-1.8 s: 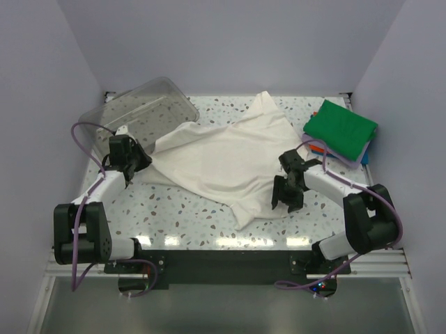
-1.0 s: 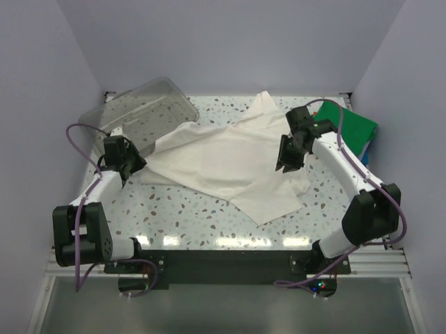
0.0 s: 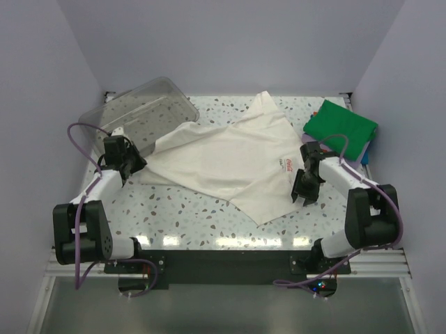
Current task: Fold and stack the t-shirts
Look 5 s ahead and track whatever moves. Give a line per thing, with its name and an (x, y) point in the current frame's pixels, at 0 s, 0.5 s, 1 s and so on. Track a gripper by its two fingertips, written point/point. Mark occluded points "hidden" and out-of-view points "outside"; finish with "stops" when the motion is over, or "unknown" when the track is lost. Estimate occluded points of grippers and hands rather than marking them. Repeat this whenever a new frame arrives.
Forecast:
robot's left gripper: (144, 161)/(144, 161) (144, 162)/(144, 162) (147, 168)/(147, 168) (149, 178)/(149, 178) (142, 183)/(142, 183) (134, 183)/(134, 183) (143, 191)/(143, 191) (146, 175)/(146, 175) (147, 163)/(147, 163) (146, 160)/(153, 156) (149, 149)/(161, 143)
robot's right gripper: (294, 201)/(303, 204) (295, 205)/(298, 206) (300, 199)/(300, 199) (305, 213)/(305, 213) (298, 214)/(298, 214) (296, 208)/(296, 209) (299, 198)/(299, 199) (298, 176)/(298, 177) (302, 155)/(302, 155) (294, 142)/(297, 143) (287, 148)/(305, 156)

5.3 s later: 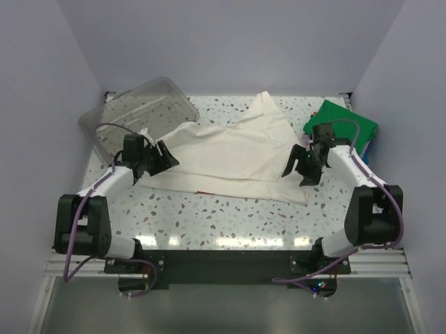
white t-shirt: (231, 154) (231, 154) (231, 154) (231, 154) (231, 156) (231, 163) (232, 170) stops
robot's left gripper: (167, 168)/(178, 162) (170, 180)/(180, 174) (169, 180)/(180, 175) (167, 173)/(179, 168) (169, 183)/(180, 177) (164, 198)/(175, 189) (160, 201)/(172, 191) (159, 194)/(171, 184) stops
robot's right gripper: (283, 176)/(299, 184) (281, 185)/(297, 193) (285, 187)/(302, 193) (282, 174)/(300, 180) (272, 194)/(290, 199) (274, 208)/(292, 215) (276, 200)/(290, 205) (274, 198)/(282, 200) (275, 201)/(277, 202) (272, 184)/(272, 184) (262, 171)/(262, 171)

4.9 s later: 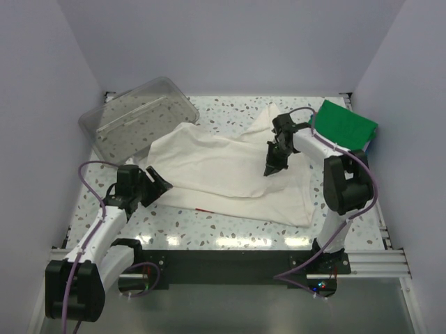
robot's right gripper: (265, 175)/(265, 175) (259, 171)/(260, 171) (270, 190)/(278, 191) (272, 198)/(280, 199) (274, 200)/(275, 200) (274, 194)/(275, 195) (272, 188)/(272, 188) (257, 168)/(257, 168) (249, 158)/(265, 163) (260, 197)/(278, 203) (262, 203)/(279, 209)

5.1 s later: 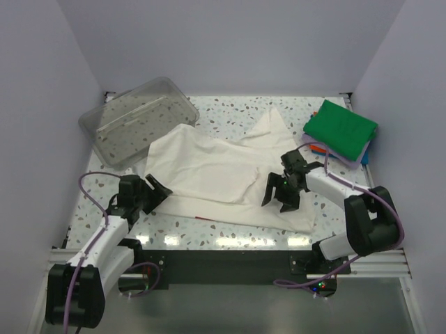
white t-shirt: (232, 175) (233, 177) (233, 177) (233, 177) (233, 177) (233, 177) (233, 177) (233, 177) (233, 182) (233, 187) (233, 187)
robot's left gripper: (159, 202)/(170, 192) (157, 199)/(169, 189) (156, 192)/(169, 182) (157, 191)/(169, 181) (159, 179)/(171, 169) (162, 165)/(173, 155) (161, 176)/(173, 168) (168, 184)/(180, 178) (161, 194)/(173, 185) (155, 204)/(167, 193) (161, 186)/(174, 177)
robot's right gripper: (263, 205)/(280, 211) (265, 207)/(283, 212) (265, 207)/(284, 213) (265, 207)/(284, 213) (265, 208)/(284, 213) (265, 208)/(284, 213) (268, 193)/(287, 196) (261, 198)/(279, 202) (263, 202)/(281, 206) (263, 206)/(281, 209) (260, 192)/(279, 195)

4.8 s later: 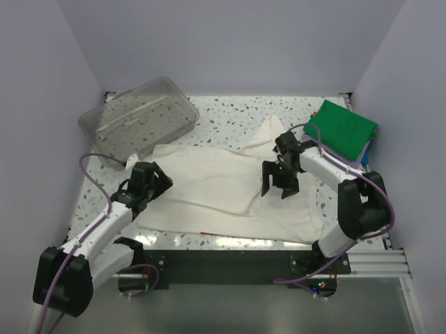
white t-shirt: (233, 187) (233, 187) (233, 189) (233, 192) (233, 196) (233, 196) (233, 196) (233, 197) (231, 200) (230, 203) (229, 207)
robot's left gripper: (157, 190)/(170, 180) (165, 189)/(178, 181) (158, 199)/(170, 189) (156, 205)/(168, 194) (154, 178)/(168, 168) (152, 172)/(167, 162) (152, 174)/(168, 164) (152, 176)/(167, 167) (146, 177)/(165, 168) (147, 179)/(166, 170) (151, 185)/(169, 175)
robot's right gripper: (262, 195)/(281, 198) (259, 194)/(277, 197) (259, 196)/(276, 199) (258, 201)/(275, 204) (259, 162)/(278, 165) (256, 138)/(268, 140) (254, 128)/(265, 130) (258, 129)/(262, 129) (263, 134)/(263, 134) (272, 150)/(272, 150) (282, 176)/(282, 176)

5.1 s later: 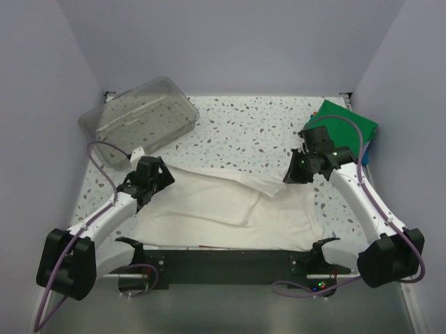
robot's left gripper: (151, 186)/(169, 176) (147, 185)/(165, 174) (139, 179)/(149, 172) (142, 178)/(150, 173) (145, 176)/(149, 173) (147, 173)/(147, 173) (145, 172)/(145, 172) (140, 178)/(140, 178) (137, 190)/(137, 190) (130, 200)/(139, 190) (149, 187)/(160, 178)
robot's right gripper: (285, 181)/(285, 181) (288, 198)/(288, 198) (286, 199)/(286, 199) (285, 200)/(285, 200) (285, 200)/(285, 200) (284, 200)/(284, 200) (285, 199)/(285, 199) (288, 204)/(288, 204) (291, 210)/(291, 210) (285, 222)/(297, 225) (287, 205)/(302, 209)

